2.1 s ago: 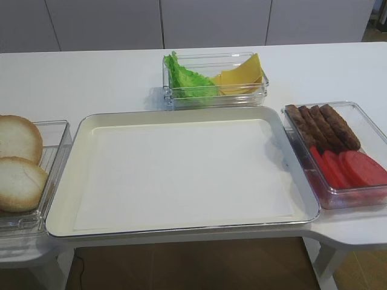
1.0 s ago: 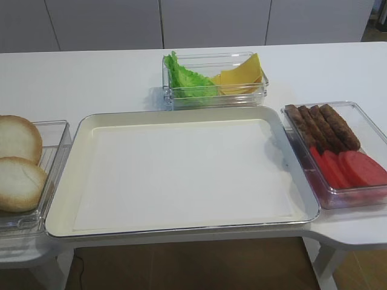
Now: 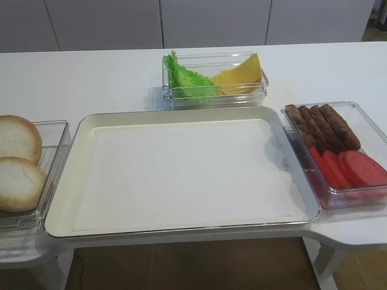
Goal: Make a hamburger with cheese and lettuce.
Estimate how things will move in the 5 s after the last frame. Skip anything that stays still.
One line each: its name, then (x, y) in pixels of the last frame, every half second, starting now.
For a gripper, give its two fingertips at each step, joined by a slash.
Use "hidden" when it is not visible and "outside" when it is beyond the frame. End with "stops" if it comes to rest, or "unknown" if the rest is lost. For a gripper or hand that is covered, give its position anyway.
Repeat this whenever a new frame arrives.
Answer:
toasted bottom bun half: hidden hidden hidden (2, 135) (2, 136) (1, 137) (1, 135) (0, 119) (0, 80) (46, 72) (135, 92)
toasted bun half: (12, 142) (15, 141) (19, 140) (22, 140) (21, 140) (20, 141) (20, 142) (27, 140) (19, 142) stops
robot's left gripper: outside outside outside outside outside outside outside outside outside outside (102, 66)/(105, 65)

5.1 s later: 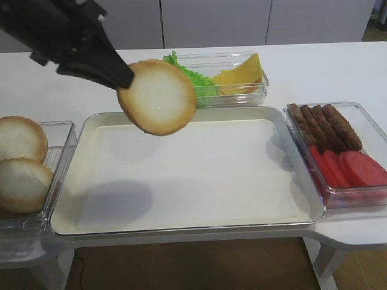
toasted bottom bun half: (157, 97) (200, 157) (201, 157) (196, 157) (193, 162) stops
robot's left gripper: (125, 82)/(128, 81) (172, 142)/(175, 141) (176, 144)/(179, 143) (169, 147)/(172, 147) (167, 144)/(180, 141) (165, 139)/(188, 134) (124, 97)/(150, 97) (8, 77)/(43, 84) outside outside outside

